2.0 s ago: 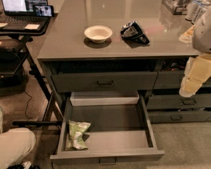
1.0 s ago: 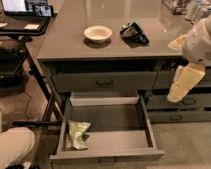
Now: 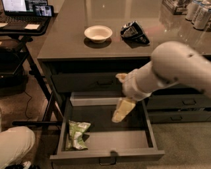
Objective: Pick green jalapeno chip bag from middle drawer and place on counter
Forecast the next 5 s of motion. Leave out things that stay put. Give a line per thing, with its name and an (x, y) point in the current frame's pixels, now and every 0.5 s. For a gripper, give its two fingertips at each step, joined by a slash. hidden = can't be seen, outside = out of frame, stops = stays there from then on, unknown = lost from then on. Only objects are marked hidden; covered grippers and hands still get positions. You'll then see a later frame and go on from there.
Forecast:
robot gripper: (115, 120)/(117, 76) (105, 124)/(107, 82) (103, 125)/(105, 84) (99, 126)/(102, 89) (95, 130)/(99, 97) (92, 132)/(97, 102) (88, 134)/(95, 103) (83, 138)/(90, 110) (78, 142)/(87, 114) (76, 145)/(85, 118) (75, 145)/(83, 123)

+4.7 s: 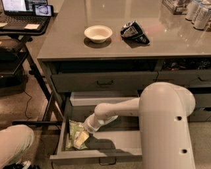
green jalapeno chip bag: (77, 136) (76, 136) (75, 137) (75, 137) (78, 137) (87, 130) (91, 118) (93, 108) (92, 104) (87, 96) (72, 81)
robot gripper: (76, 146)/(85, 119) (75, 145)/(82, 125) (75, 144)/(79, 131) (75, 144)/(78, 135) (78, 143)/(81, 134) (87, 136)/(89, 127) (91, 125)/(93, 116) (93, 115)/(94, 105) (93, 111)/(93, 101) (88, 104)/(89, 93) (75, 89)/(76, 78)

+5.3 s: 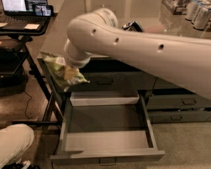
green jalapeno chip bag: (62, 71) (61, 64) (61, 57) (62, 49) (67, 41) (66, 32) (65, 22) (62, 23) (63, 26) (67, 25) (69, 30)
robot gripper: (67, 79)/(68, 68) (67, 72)/(67, 61) (66, 65)/(67, 55) (68, 58)/(68, 48) (73, 50)/(73, 39) (72, 42)/(71, 31) (70, 33)/(69, 22) (65, 33)/(65, 22) (66, 35)/(66, 24) (69, 35)/(70, 24) (71, 39)/(73, 15)

